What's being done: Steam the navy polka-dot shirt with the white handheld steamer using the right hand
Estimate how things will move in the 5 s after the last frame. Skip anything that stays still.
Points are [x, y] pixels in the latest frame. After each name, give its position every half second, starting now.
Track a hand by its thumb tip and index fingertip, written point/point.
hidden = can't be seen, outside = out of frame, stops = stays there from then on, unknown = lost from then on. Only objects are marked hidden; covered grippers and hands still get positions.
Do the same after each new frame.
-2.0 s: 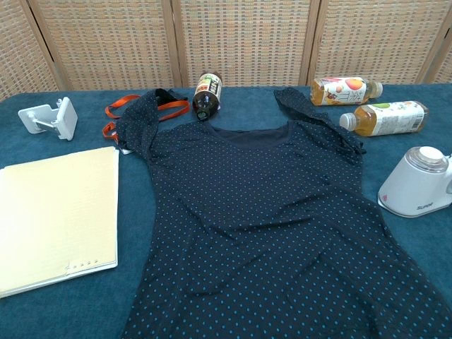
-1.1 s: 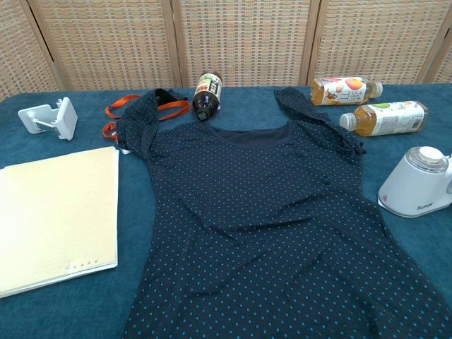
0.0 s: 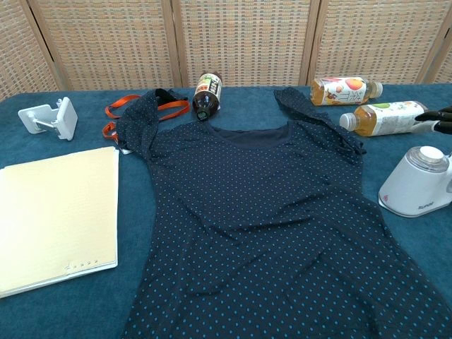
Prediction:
white handheld steamer: [429, 181] [429, 181] [421, 169] [420, 148] [410, 108] [320, 121] [249, 172] [246, 198] [307, 182] [331, 184] [317, 221]
right robot hand: [434, 128]/[415, 119] [417, 127]/[398, 120] [407, 131]/[394, 132] [444, 147]/[420, 120] [439, 111]/[412, 76] [348, 116]/[314, 88] [273, 161]/[237, 140] [269, 189]/[232, 169] [331, 176]/[296, 153] [357, 180]/[322, 156] [347, 209]/[304, 183]

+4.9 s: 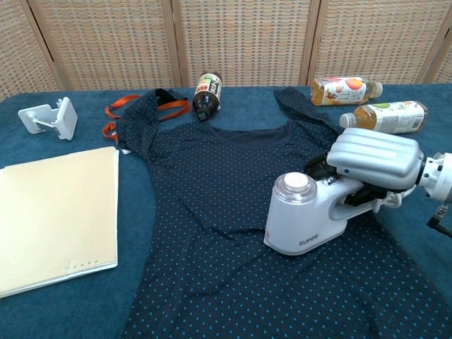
white handheld steamer: [319, 211] [309, 260] [316, 246] [329, 191] [317, 124] [302, 121] [292, 139] [274, 166] [264, 204] [281, 184] [302, 162]
right robot hand: [348, 201]/[307, 174] [342, 238]/[292, 216] [346, 226]/[298, 205] [354, 181]/[316, 158] [340, 125]/[314, 100] [322, 121]/[300, 102] [311, 139]/[289, 121] [296, 166]/[271, 144] [290, 196]/[256, 173] [306, 180]/[276, 155] [327, 162]/[301, 139]

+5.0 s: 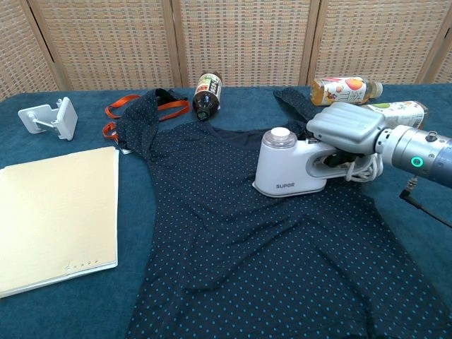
white handheld steamer: [302, 162] [290, 204] [287, 234] [298, 226] [315, 183] [312, 217] [318, 207] [372, 93] [420, 90] [420, 128] [421, 140]
right robot hand: [327, 162]/[301, 139] [318, 197]/[283, 171] [318, 220]/[276, 194] [328, 211]/[286, 185] [341, 177]/[309, 152] [342, 206]/[302, 179] [353, 195]/[308, 164] [401, 99]/[377, 66] [448, 94]/[427, 67] [441, 120]/[416, 96] [422, 96]/[414, 88]

